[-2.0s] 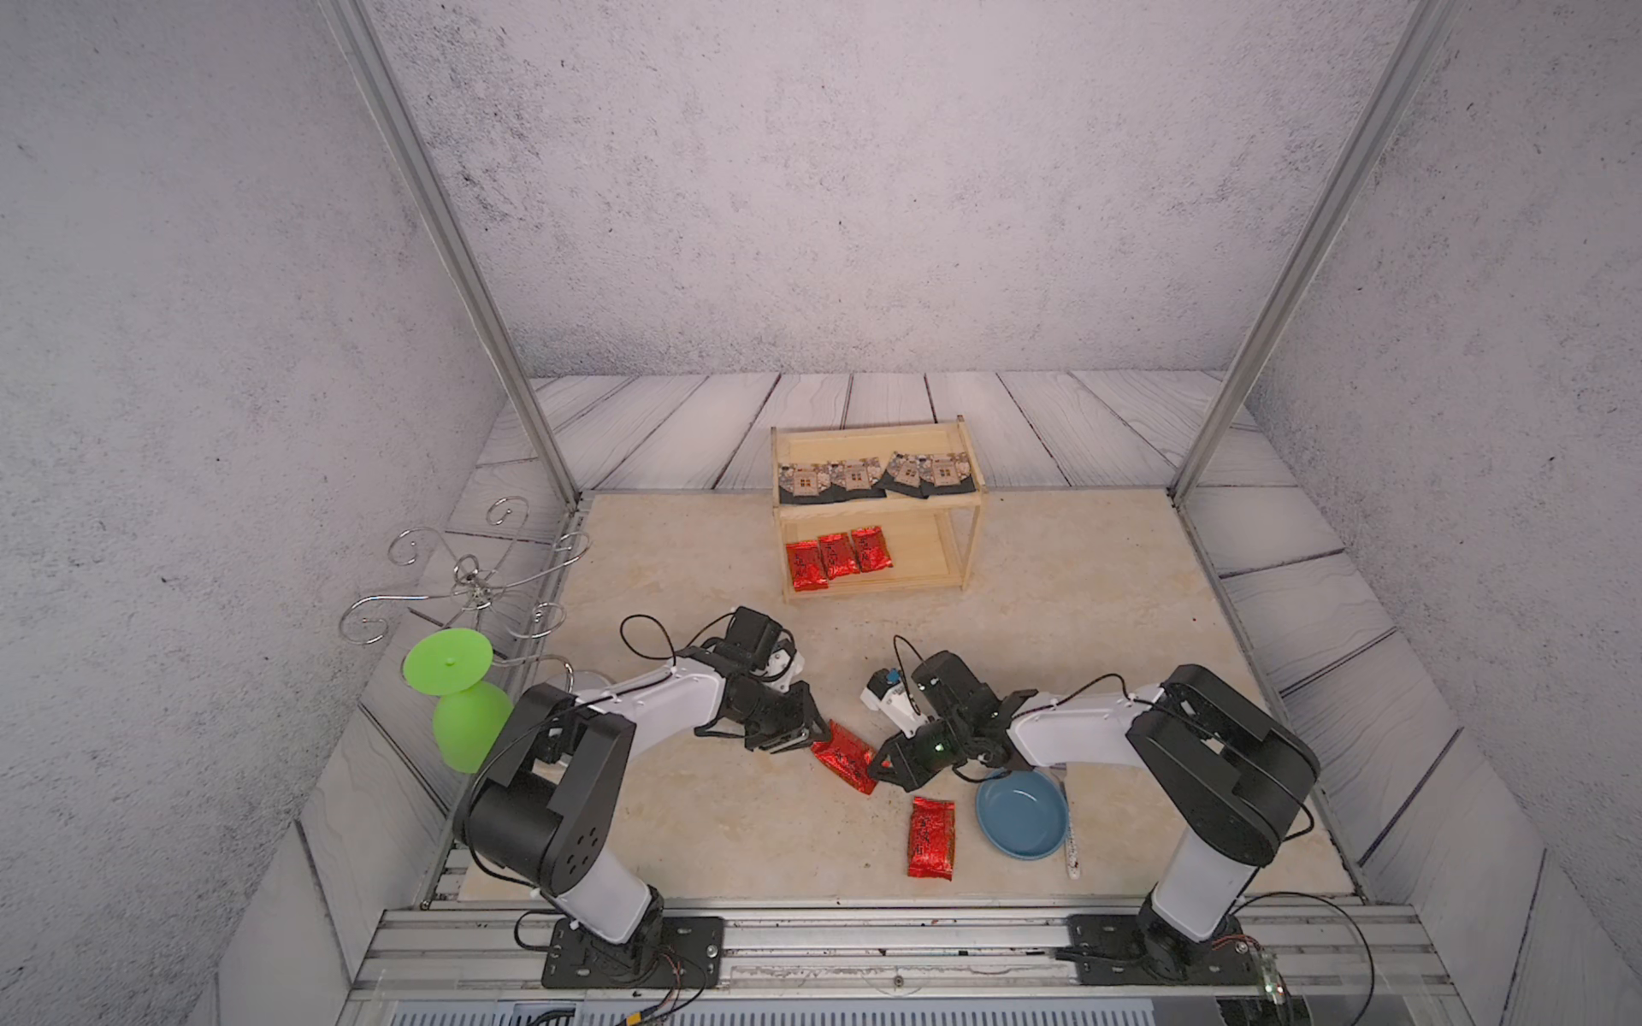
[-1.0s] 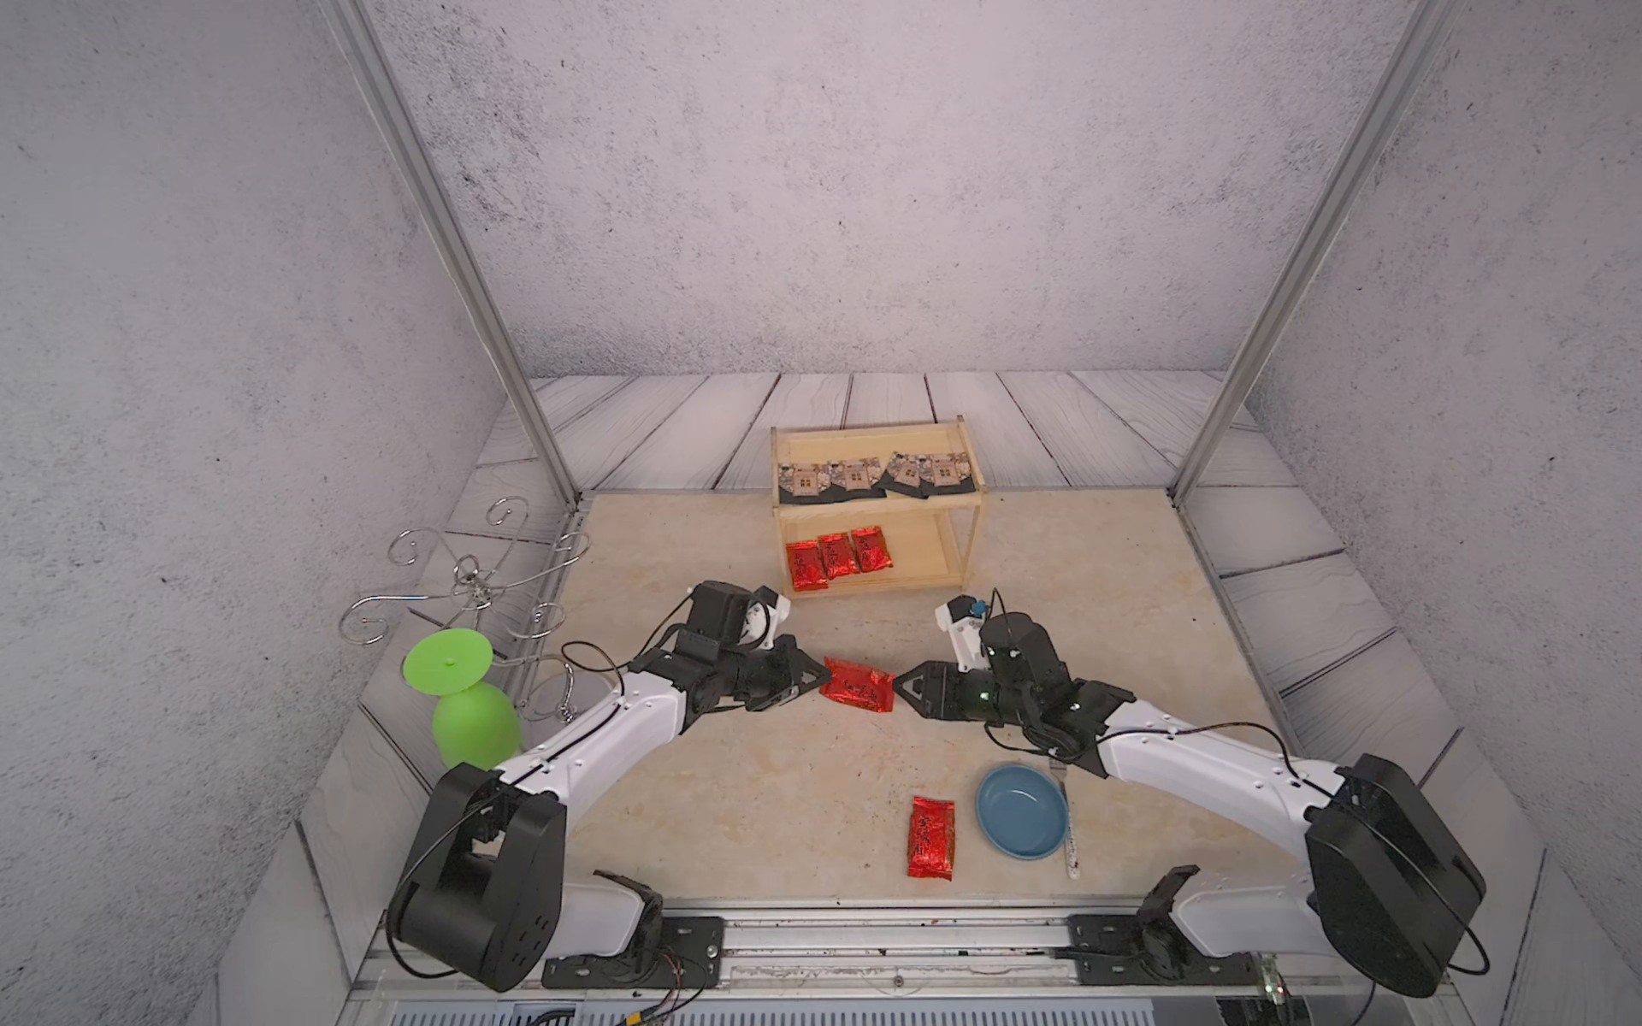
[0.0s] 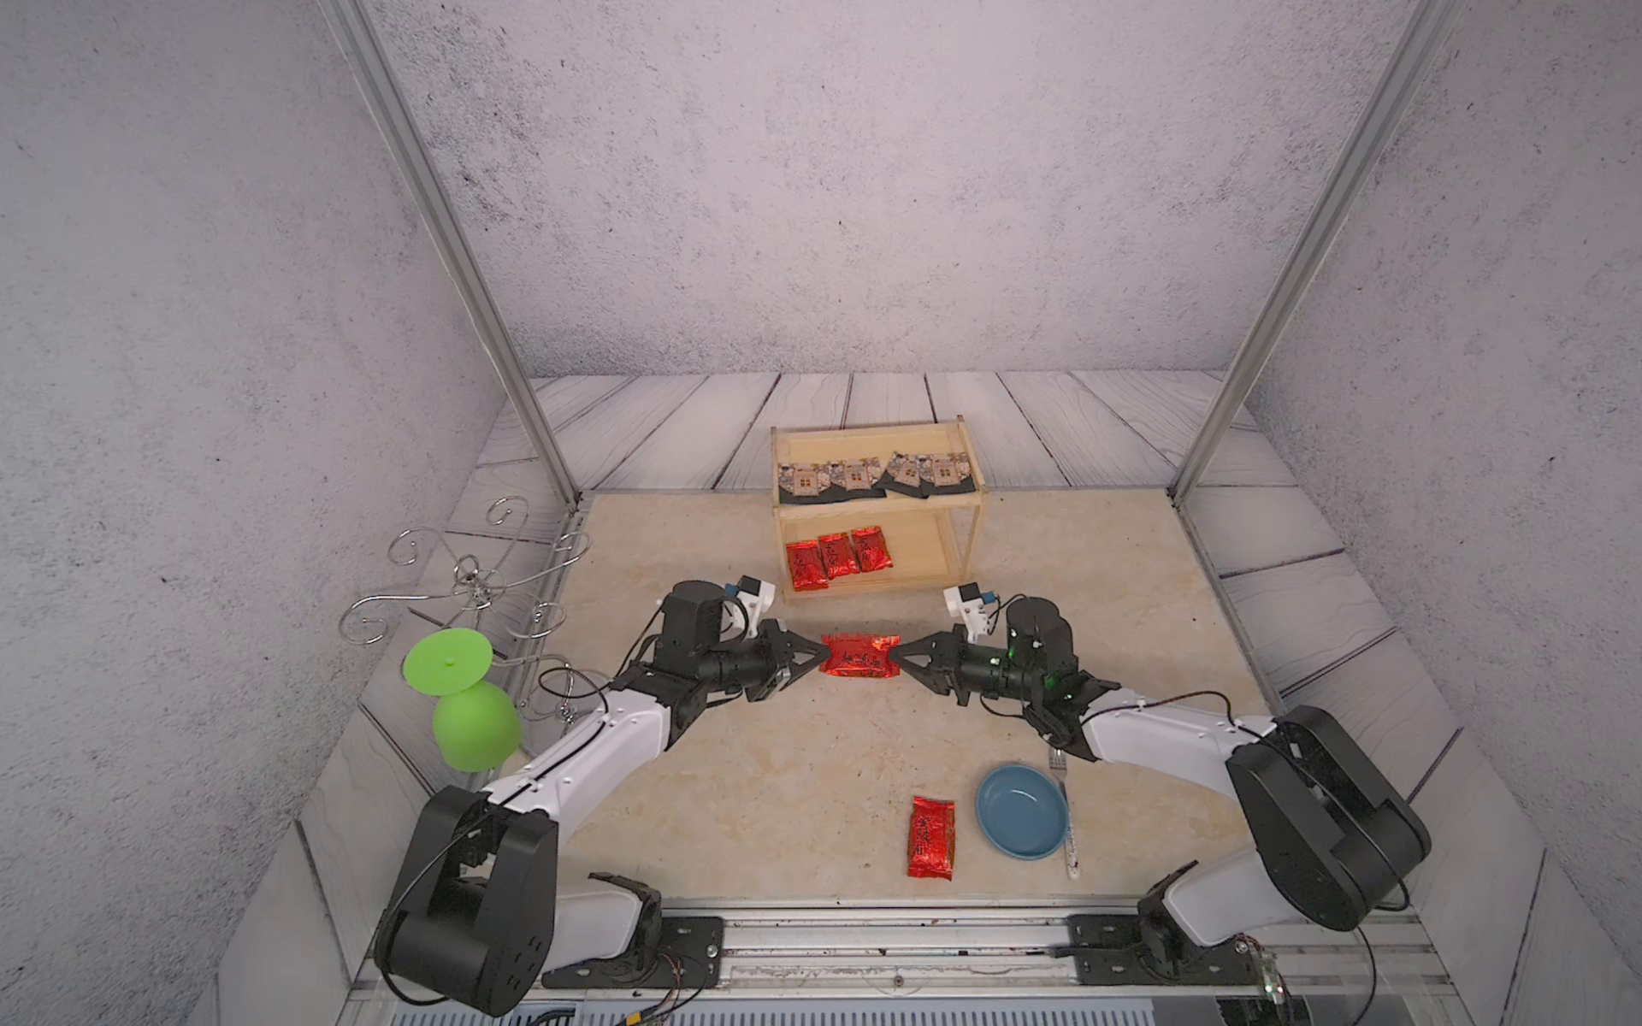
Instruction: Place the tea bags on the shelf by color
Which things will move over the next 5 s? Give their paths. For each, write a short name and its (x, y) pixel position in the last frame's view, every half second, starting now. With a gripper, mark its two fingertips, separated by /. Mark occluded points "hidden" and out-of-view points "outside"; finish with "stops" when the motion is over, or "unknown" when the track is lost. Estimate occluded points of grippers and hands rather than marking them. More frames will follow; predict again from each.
red tea bag: (859, 657) (870, 659) (903, 610) (913, 553) (912, 537) (909, 538) stops
robot's left gripper: (826, 651)/(826, 651) (829, 658)/(830, 657) (780, 661)/(809, 645) (769, 691)/(798, 677) stops
robot's right gripper: (891, 654)/(891, 654) (901, 658)/(901, 658) (931, 613)/(931, 613) (932, 559)/(933, 560) (926, 547)/(927, 548) (921, 553)/(922, 554) (917, 550)/(918, 553) (914, 554)/(917, 562) (908, 556)/(915, 573) (904, 564)/(915, 586) (901, 608)/(921, 618)

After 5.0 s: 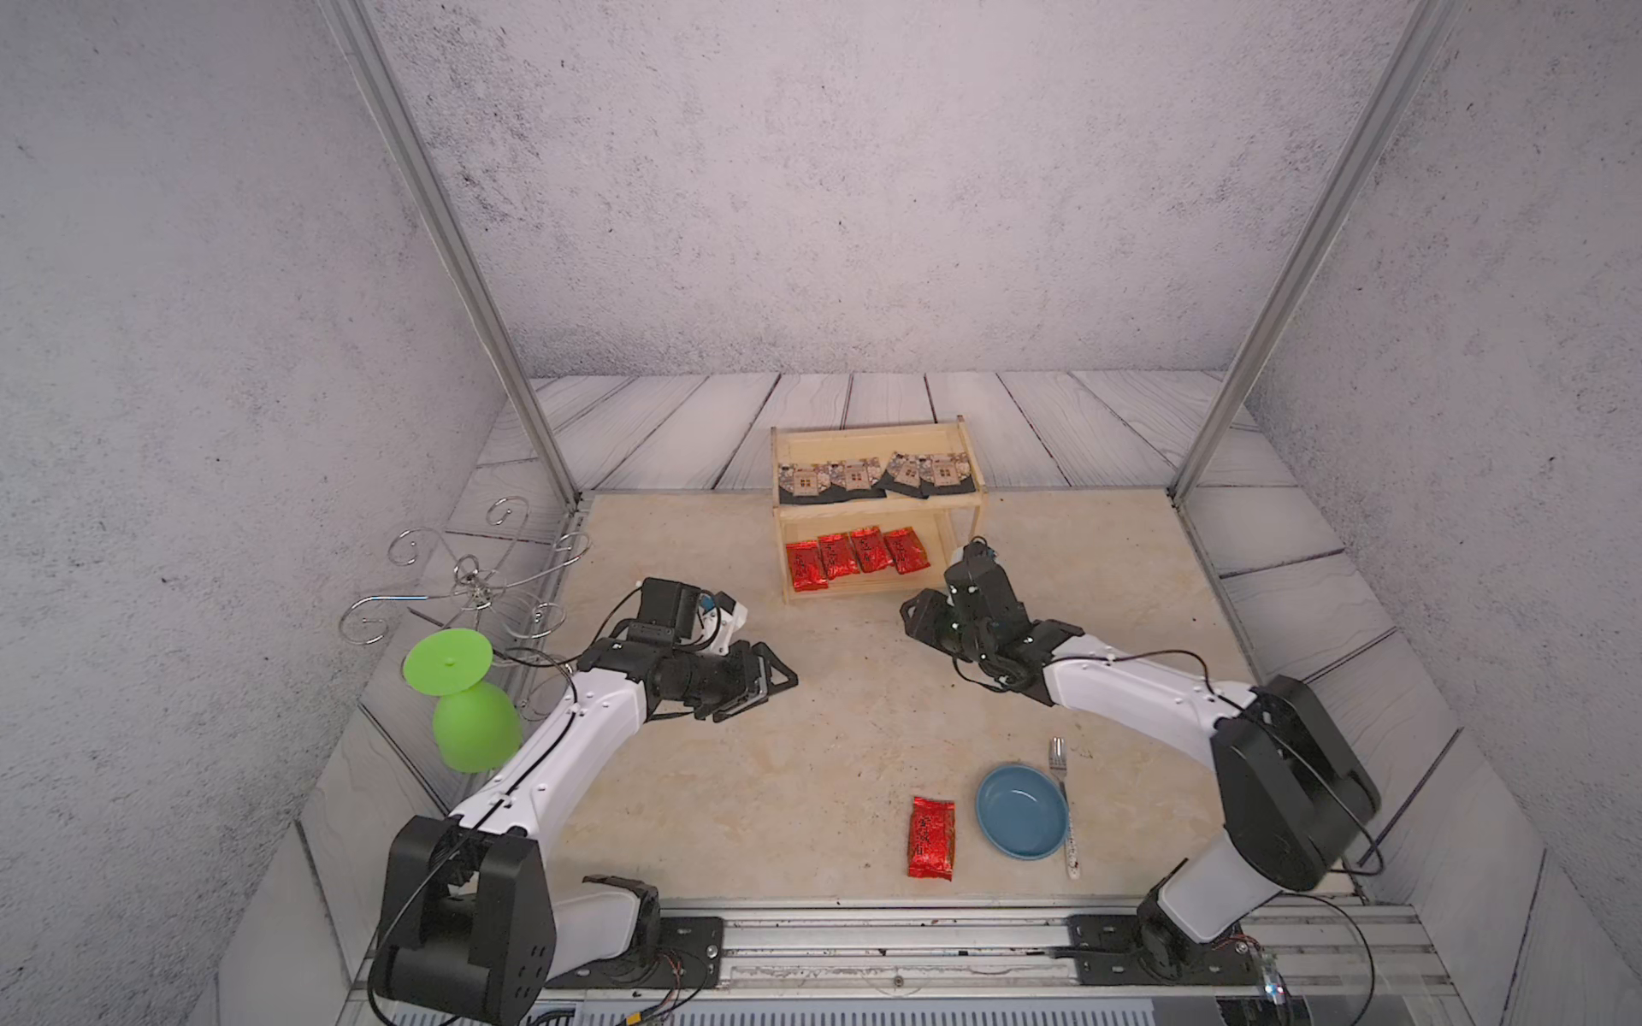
red tea bag: (931, 836) (931, 836) (931, 836) (929, 835) (915, 825) (887, 793) (878, 781) stops
robot's left gripper: (768, 696)/(797, 681) (782, 714)/(814, 696) (784, 715)/(814, 697) (784, 716)/(813, 698) (783, 720)/(813, 702) (782, 719)/(810, 701) (803, 740)/(829, 725) (833, 748)/(852, 739) (845, 759)/(862, 753) stops
robot's right gripper: (901, 608)/(921, 618) (911, 772)/(936, 759) (916, 855)/(949, 829) (913, 871)/(954, 841) (905, 854)/(944, 828) (871, 802)/(896, 775) (884, 785)/(899, 768) (893, 797)/(900, 790) stops

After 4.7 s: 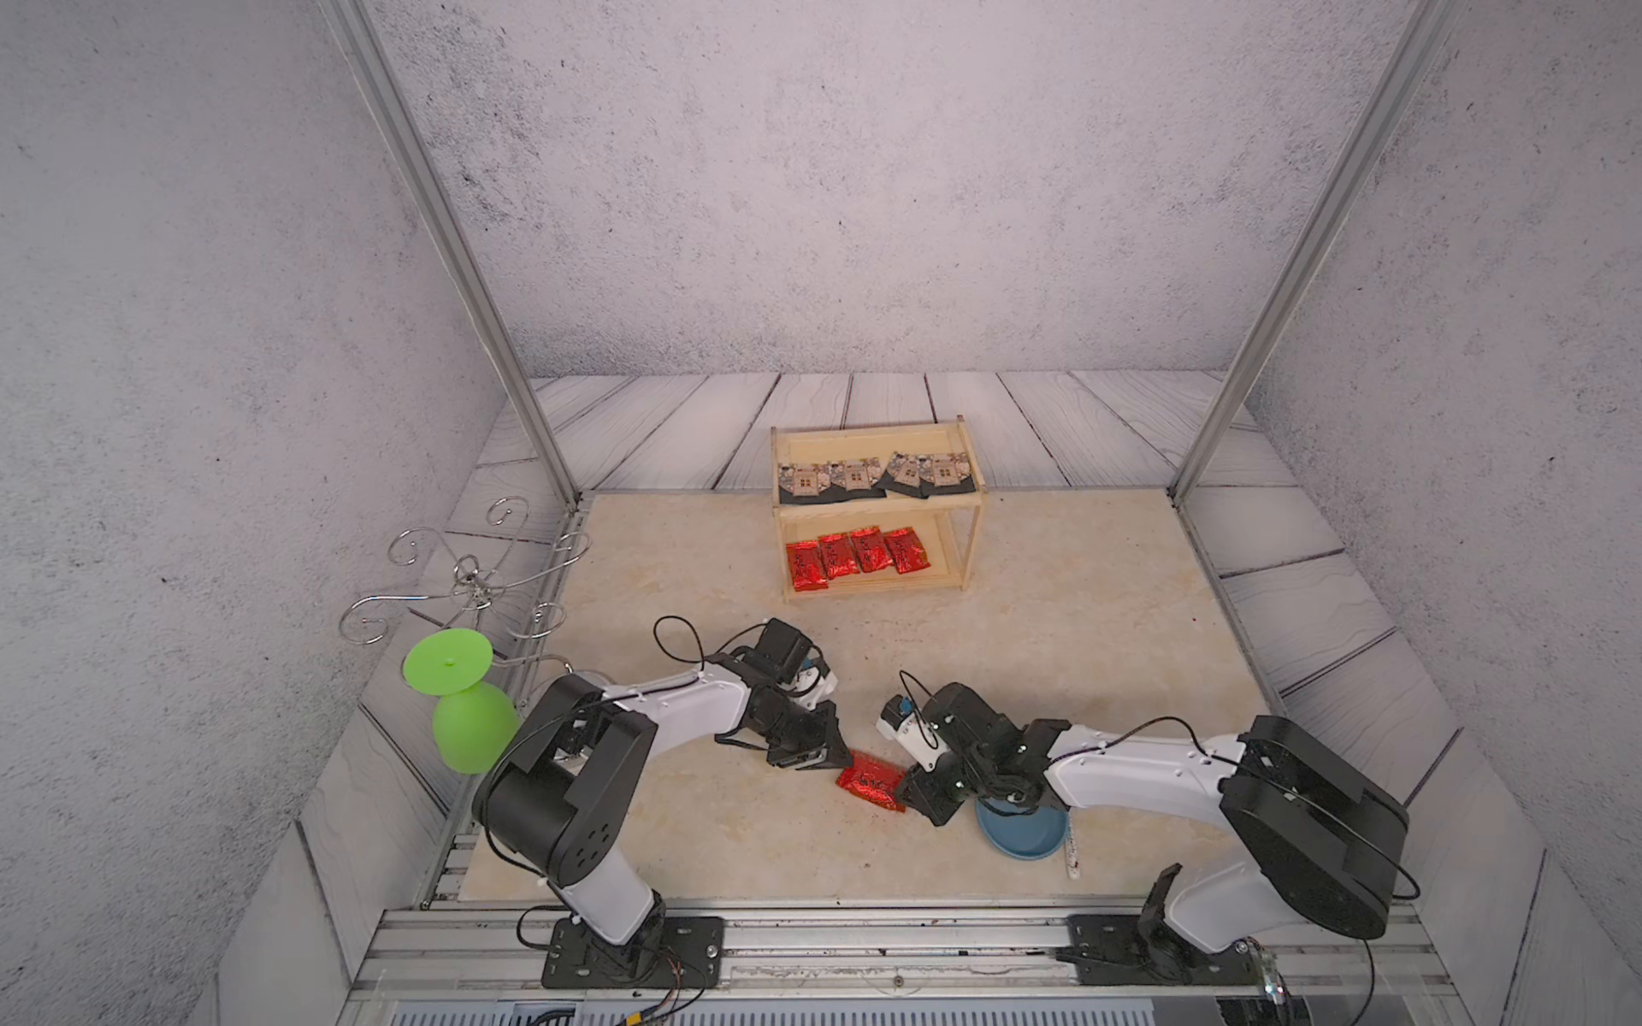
red tea bag: (875, 782) (876, 771) (877, 759) (886, 719) (887, 695) (883, 687) (919, 617) (933, 572) (938, 540) stops
robot's left gripper: (845, 764)/(851, 763) (845, 764)/(848, 763) (847, 759)/(848, 759) (856, 697)/(856, 697) (854, 683)/(854, 682) (852, 682)/(853, 682) (772, 684)/(811, 667) (768, 705)/(806, 691) stops
robot's right gripper: (897, 797)/(904, 789) (897, 796)/(904, 789) (904, 770)/(915, 763) (917, 693)/(936, 698) (913, 691)/(920, 696) (912, 694)/(912, 694) (941, 625)/(942, 626) (932, 551)/(933, 552) (941, 549)/(941, 549) (946, 552)/(948, 555) (939, 551)/(949, 572)

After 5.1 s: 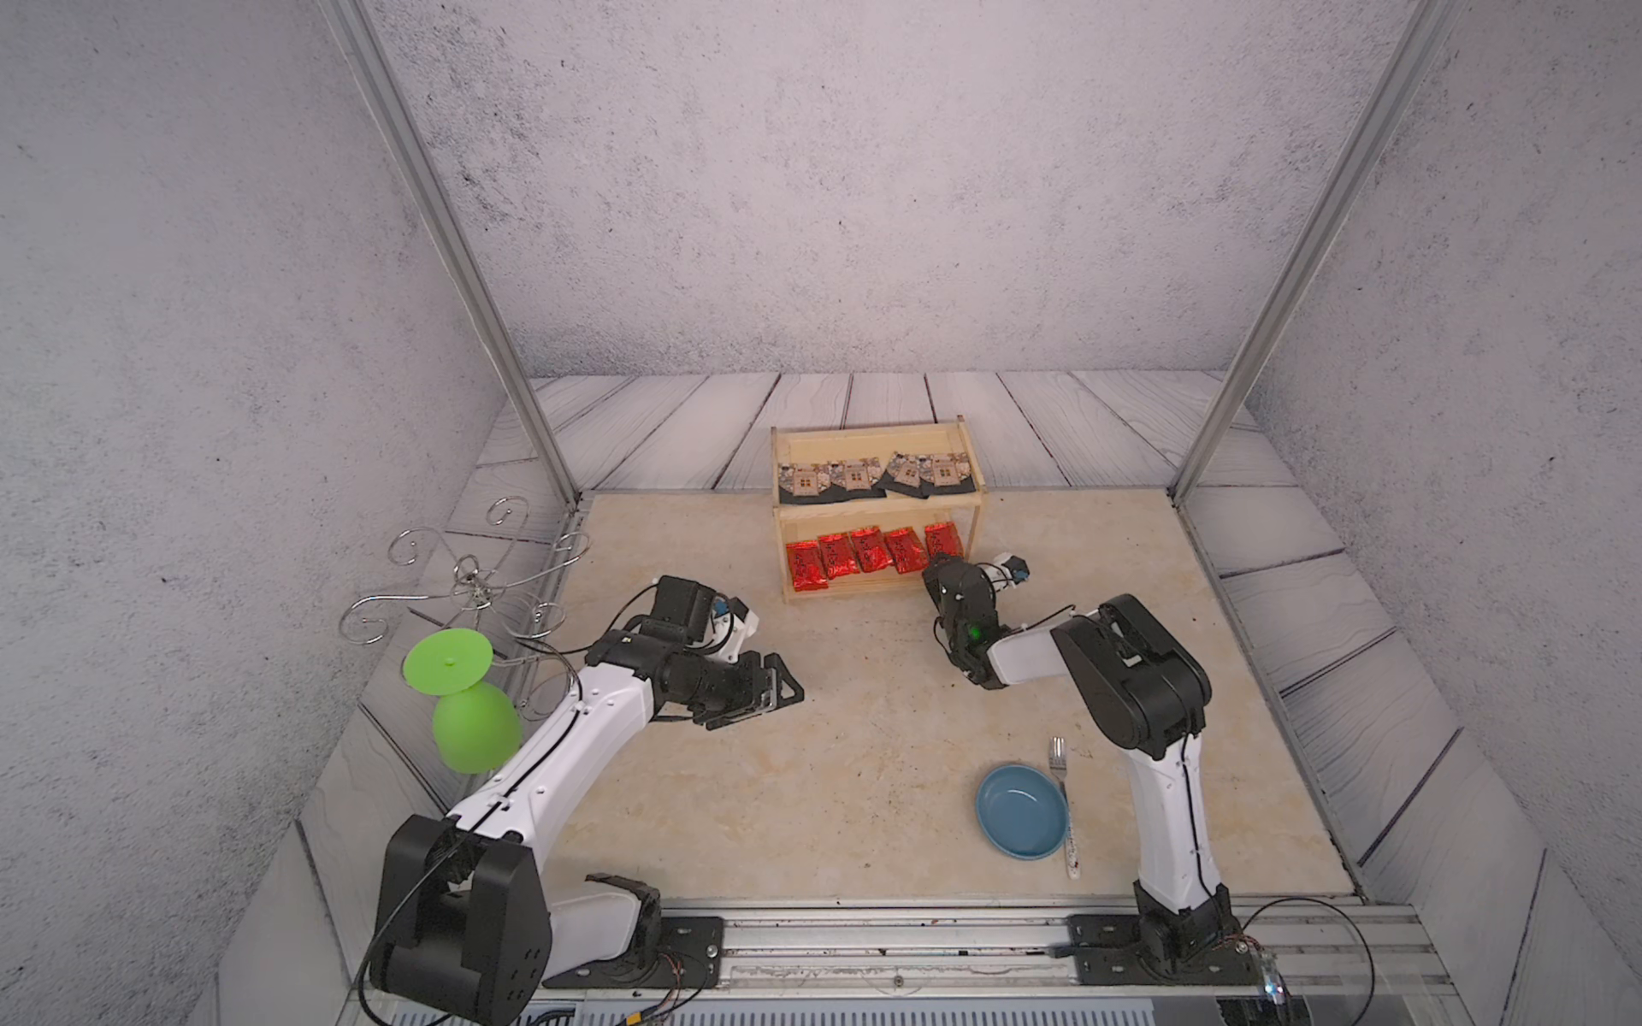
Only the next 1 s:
robot's left gripper: (761, 709)/(802, 696) (725, 688)/(778, 675) (642, 643)/(705, 643)
robot's right gripper: (940, 554)/(952, 578) (943, 595)/(967, 619) (1074, 594)/(1121, 601)

